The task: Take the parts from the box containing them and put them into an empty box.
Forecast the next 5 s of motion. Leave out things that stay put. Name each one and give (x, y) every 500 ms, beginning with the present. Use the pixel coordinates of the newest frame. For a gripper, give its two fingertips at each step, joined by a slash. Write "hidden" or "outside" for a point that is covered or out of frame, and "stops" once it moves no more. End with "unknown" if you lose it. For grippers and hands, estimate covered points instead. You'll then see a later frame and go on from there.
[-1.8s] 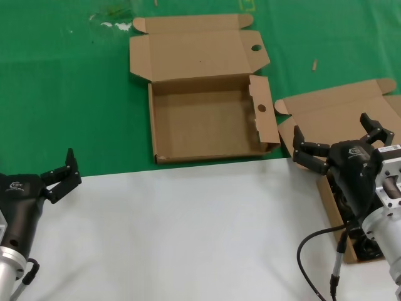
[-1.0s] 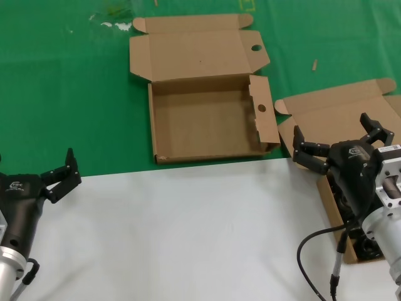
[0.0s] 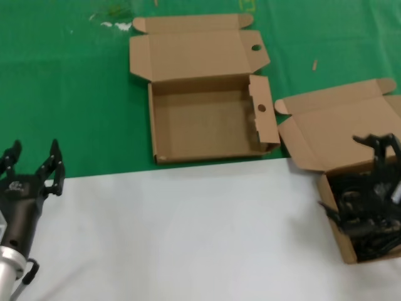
bundled black power cord: (383, 223) (383, 223) (383, 223) (383, 223) (383, 217) (381, 203) (385, 198) (390, 189) (382, 152) (294, 110) (220, 103)
robot's left gripper: (16, 143)/(53, 142) (29, 140)/(43, 140) (33, 140)/(39, 140) stops
robot's right gripper: (321, 206)/(354, 145) (386, 256)/(375, 187) outside/(378, 183) outside/(378, 174) (397, 227)/(375, 177) (387, 220)/(374, 187) (383, 209)/(378, 196) (396, 206)/(393, 200) (372, 156)/(371, 151) (284, 113)/(283, 108) (208, 103)/(206, 99)

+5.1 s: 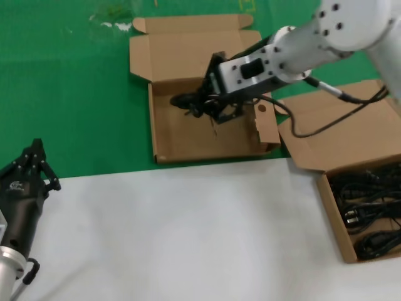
bundled black power cord: (206, 102) (193, 115) (192, 121) stops
robot's left gripper: (34, 140)/(38, 140) (34, 140)/(38, 140) (34, 140)/(38, 140) (34, 140)/(38, 140) (34, 140)/(38, 140) (33, 140)/(38, 140) (27, 141)/(45, 140) (14, 143)/(55, 143) (2, 148)/(64, 147) outside/(68, 149) outside/(68, 149)
robot's right gripper: (200, 105)/(198, 101) (186, 117)/(185, 113) (190, 120)/(185, 108) (199, 123)/(188, 91) (208, 134)/(200, 73) (207, 137)/(203, 67) (189, 133)/(198, 62) (182, 123)/(211, 56) (199, 112)/(245, 59) (237, 112)/(295, 78) (287, 127)/(351, 112)

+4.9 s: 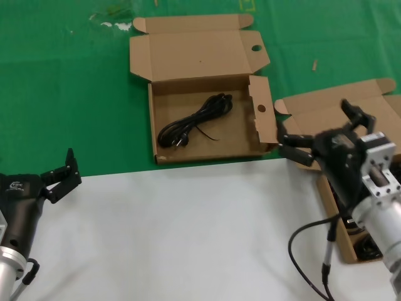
robot's right gripper: (278, 123)/(341, 105) (294, 130)/(358, 117) stops

